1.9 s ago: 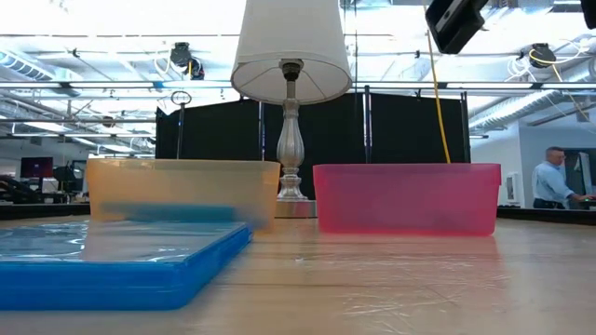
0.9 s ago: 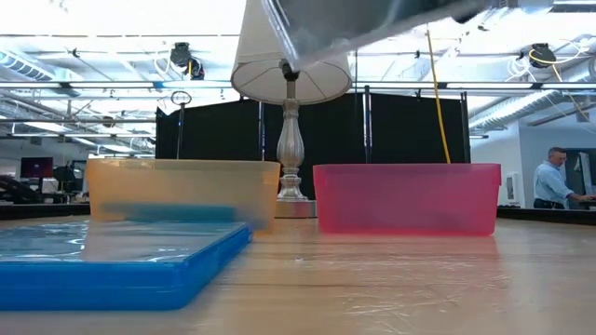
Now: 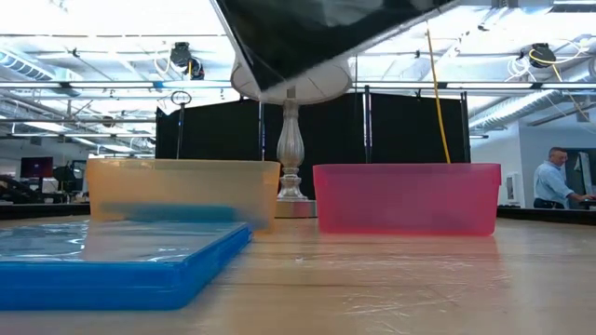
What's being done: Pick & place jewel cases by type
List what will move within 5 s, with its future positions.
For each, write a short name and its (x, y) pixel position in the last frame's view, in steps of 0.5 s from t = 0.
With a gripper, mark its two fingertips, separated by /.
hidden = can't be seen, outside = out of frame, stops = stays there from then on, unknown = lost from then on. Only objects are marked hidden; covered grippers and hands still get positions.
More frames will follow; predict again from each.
clear CD jewel case with black insert: (321, 14) (324, 14) (329, 12) (343, 6) hidden hidden hidden hidden hidden hidden (378, 19)

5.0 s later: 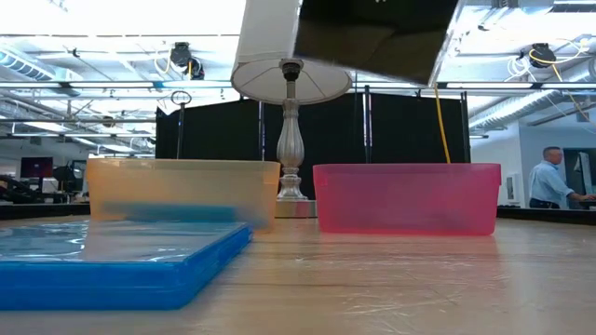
clear CD jewel case with black insert: (378, 19) (359, 28) (356, 26) (363, 11) hidden hidden hidden hidden hidden hidden hidden

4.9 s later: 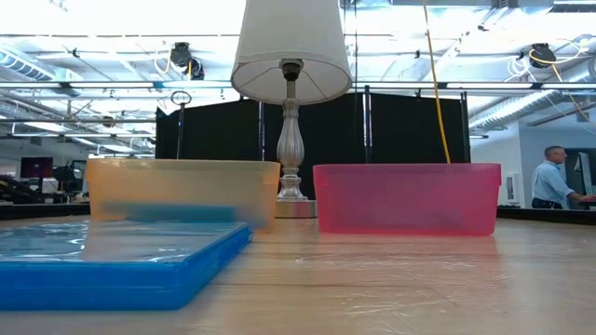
clear CD jewel case with black insert: hidden hidden hidden hidden (312, 1) (369, 90) (393, 148) (382, 171) (391, 188) (408, 207) (416, 208)
pink translucent plastic bin: (407, 199) (407, 199) (407, 199) (407, 199) (407, 199) (407, 199) (407, 199) (397, 199) (402, 199) (411, 199) (424, 199)
right gripper: outside outside outside outside outside (401, 85)/(407, 97) (407, 120)/(414, 131) (399, 145)/(407, 157) (407, 149)/(425, 169) (419, 149)/(451, 179) (393, 121)/(415, 146)

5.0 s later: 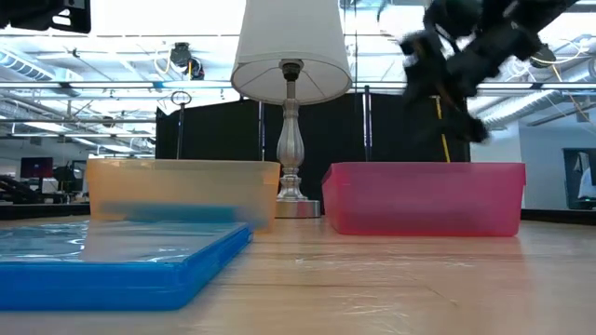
blue Blu-ray case: (110, 261) (110, 261) (110, 261) (110, 261) (114, 261) (122, 262) (134, 263) (154, 264) (171, 271) (169, 264) (153, 212)
left gripper: outside outside outside outside outside outside (23, 218)/(3, 266) (52, 218)/(9, 268) (49, 221)/(8, 270) (41, 218)/(8, 267) (70, 186)/(50, 230)
right gripper: (393, 121)/(415, 146) outside outside (210, 47)/(223, 51) (219, 90)/(231, 95) (236, 171)/(244, 177) (221, 220)/(226, 226) (172, 198)/(179, 202) (309, 148)/(317, 152) (340, 245)/(352, 248) (296, 250)/(306, 255)

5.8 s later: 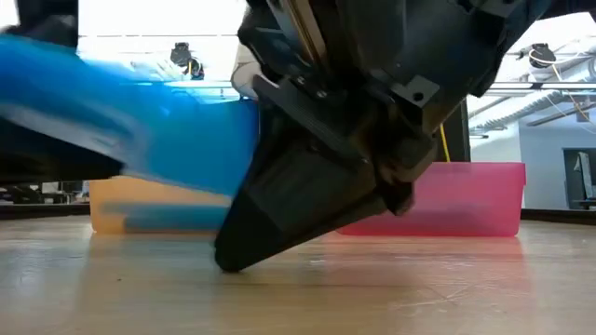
blue Blu-ray case: (126, 126) (116, 151) (82, 135) hidden hidden hidden (126, 1) (143, 1) (162, 0) (169, 2) (177, 2)
left gripper: (119, 132)/(121, 167) (128, 149)/(121, 176) (30, 91)/(25, 126) outside outside outside outside outside outside outside outside
right gripper: (221, 259)/(230, 267) (185, 265)/(196, 274) (168, 270)/(178, 281) (130, 0)/(140, 0) outside outside outside outside (193, 0)/(205, 27) (208, 0)/(208, 36) (220, 0)/(207, 24)

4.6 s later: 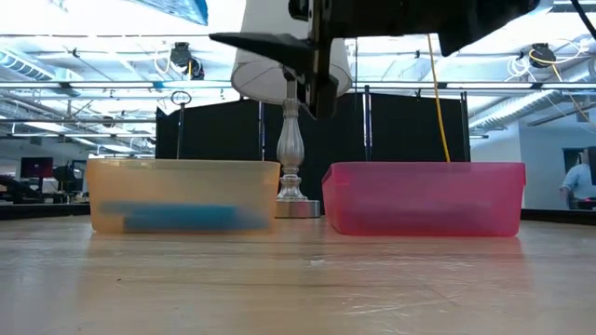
blue Blu-ray case: (170, 2) (179, 2) (210, 0) hidden hidden hidden (198, 101) (208, 133) (193, 147) (180, 165) (170, 184)
right gripper: (212, 0)/(209, 36) (222, 0)/(207, 21) (223, 0)/(213, 4) outside outside outside (220, 89)/(228, 97) (229, 112)/(236, 118) (216, 121)/(224, 130) (212, 133)/(224, 146) (212, 147)/(229, 165)

